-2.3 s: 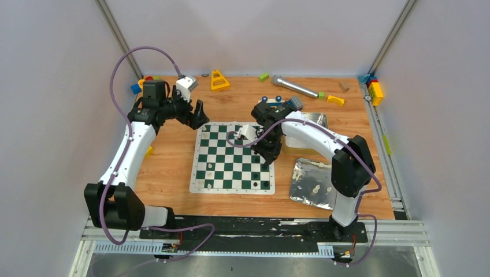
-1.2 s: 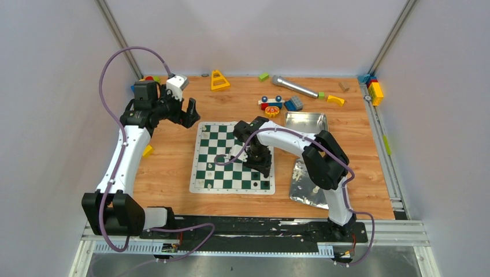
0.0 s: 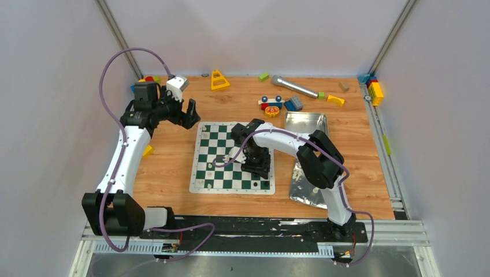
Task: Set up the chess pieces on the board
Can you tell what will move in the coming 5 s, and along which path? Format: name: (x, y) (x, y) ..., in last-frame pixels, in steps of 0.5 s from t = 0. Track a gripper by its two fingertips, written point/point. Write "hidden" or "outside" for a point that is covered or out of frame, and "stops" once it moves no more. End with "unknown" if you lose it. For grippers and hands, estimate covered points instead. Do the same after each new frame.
tall black chess piece: hidden (320, 147) (320, 147) (321, 148) (322, 148) (324, 148) (316, 148) (302, 147) (299, 149) stops
small black chess piece: hidden (314, 146) (314, 146) (314, 147) (314, 148) (315, 148) (309, 146) (299, 144) (297, 146) stops
robot's left gripper: (182, 108)/(199, 118) (183, 109)/(200, 118) (185, 109)/(201, 118) (190, 113)/(205, 121) stops
robot's right gripper: (267, 179)/(268, 173) (267, 165)/(270, 158) (305, 125)/(312, 122) (304, 148)/(309, 146) (299, 136)/(307, 132) (302, 120)/(311, 110) (309, 118)/(311, 116) (326, 122)/(326, 122) (331, 142)/(333, 141) (319, 128)/(331, 123) (307, 119)/(315, 108)

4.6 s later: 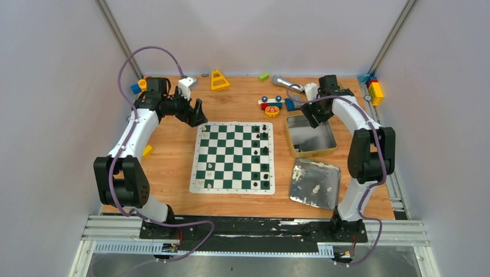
tall black chess piece: (298, 149) (297, 147) (287, 141) (291, 129) (295, 123) (296, 123) (296, 124) (296, 125) (296, 125) (293, 125) (253, 127)
small black chess piece: (296, 146) (296, 146) (286, 139) (288, 127) stops
robot's left gripper: (194, 111)/(207, 120) (193, 111)/(206, 121) (193, 112)/(206, 121) (193, 112)/(206, 121) (193, 112)/(206, 121) (194, 113)/(207, 122) (194, 113)/(207, 122) (194, 113)/(207, 122) (194, 113)/(207, 122) (201, 111)/(211, 122) (236, 112)/(238, 128)
robot's right gripper: (313, 126)/(324, 118) (307, 118)/(313, 107) (310, 117)/(312, 115) (329, 120)/(329, 119) (330, 134)/(332, 134) (313, 126)/(320, 123) (298, 127)/(302, 125) (296, 128)/(301, 126) (297, 127)/(298, 127) (296, 124)/(297, 123) (257, 131)/(257, 129)

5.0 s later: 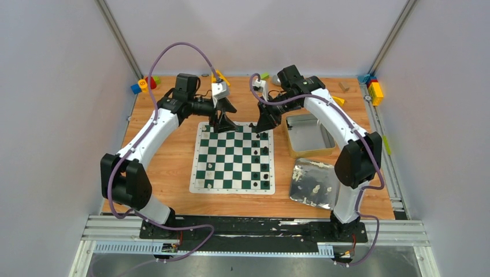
tall black chess piece: (253, 127) (251, 128) (250, 129) (251, 129) (251, 130) (252, 125) (255, 115) (255, 114) (256, 114) (256, 115) (265, 126)
robot's left gripper: (236, 112)/(238, 128) (247, 116)/(246, 130) (251, 120)/(249, 131) (251, 126)/(249, 133) (250, 129)/(249, 132) (251, 122)/(251, 125) (253, 114)/(254, 116) (254, 112)/(255, 113) (253, 112)/(254, 113) (252, 112)/(254, 115) (229, 107)/(240, 117)
robot's right gripper: (257, 131)/(257, 130) (253, 132)/(254, 131) (253, 133)/(253, 132) (253, 133)/(253, 132) (253, 134)/(253, 133) (260, 119)/(262, 115) (256, 112)/(260, 109) (256, 111)/(257, 110) (257, 113)/(258, 112) (258, 113)/(258, 113) (271, 120)/(272, 119)

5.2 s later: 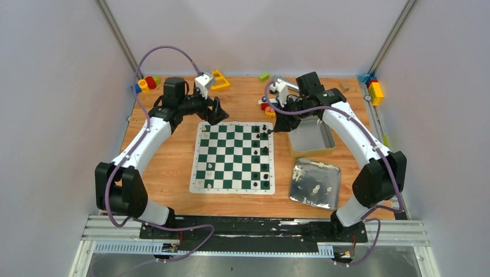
tall black chess piece: (270, 132) (268, 147) (266, 153) (265, 156) stops
robot's left gripper: (215, 104)/(228, 115) (196, 105)/(212, 117) (193, 113)/(209, 125) (178, 111)/(196, 121) (178, 111)/(196, 121) (178, 111)/(196, 121) (178, 111)/(196, 121) (178, 111)/(196, 121) (178, 111)/(196, 121) (179, 112)/(197, 121) (189, 111)/(204, 122)
robot's right gripper: (275, 130)/(276, 129) (273, 147)/(274, 145) (269, 152)/(269, 150) (267, 153)/(267, 151) (267, 154)/(267, 152) (266, 156)/(267, 154) (266, 157)/(266, 155) (266, 159)/(267, 153) (268, 135)/(274, 128) (299, 117)/(307, 115) (293, 128)/(299, 126)

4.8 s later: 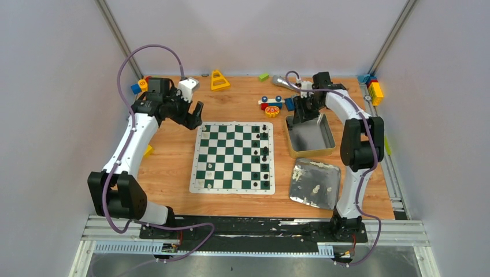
small black chess piece: (290, 127) (290, 127) hidden hidden hidden (296, 135) (286, 126) (270, 123) (264, 126) stops
robot's left gripper: (184, 112)/(201, 122) (195, 114)/(208, 127) (199, 114)/(210, 128) (201, 115)/(210, 129) (201, 115)/(211, 129) (204, 114)/(213, 129) (221, 114)/(227, 130) (260, 109)/(258, 128) (265, 120)/(263, 134) (266, 122)/(264, 132) (266, 127)/(266, 127)
robot's right gripper: (295, 123)/(301, 121) (294, 130)/(299, 124) (293, 132)/(297, 125) (288, 131)/(290, 124) (289, 127)/(289, 126) (299, 138)/(299, 137) (294, 123)/(295, 122) (269, 126)/(269, 125) (267, 129)/(266, 128) stops

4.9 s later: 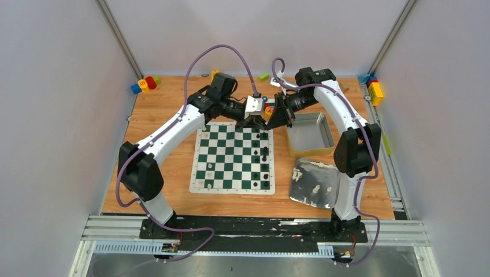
small black chess piece: (265, 126) (263, 117) (263, 112) (264, 111) (264, 111) (263, 111) (265, 119) (267, 131) (265, 139) stops
robot's left gripper: (266, 127)/(266, 127) (260, 117)/(260, 117) (260, 113)/(260, 113) (262, 111)/(262, 111) (262, 110)/(262, 110) (260, 109)/(263, 112) (230, 101)/(241, 112) (191, 102)/(206, 112) (181, 107)/(197, 115) stops
robot's right gripper: (266, 128)/(266, 128) (269, 116)/(270, 114) (267, 109)/(269, 107) (266, 108)/(267, 107) (264, 109)/(265, 109) (264, 108)/(265, 108) (273, 115)/(274, 114) (270, 131)/(271, 130) (268, 137)/(269, 136) (267, 140)/(267, 139) (266, 141)/(267, 140)

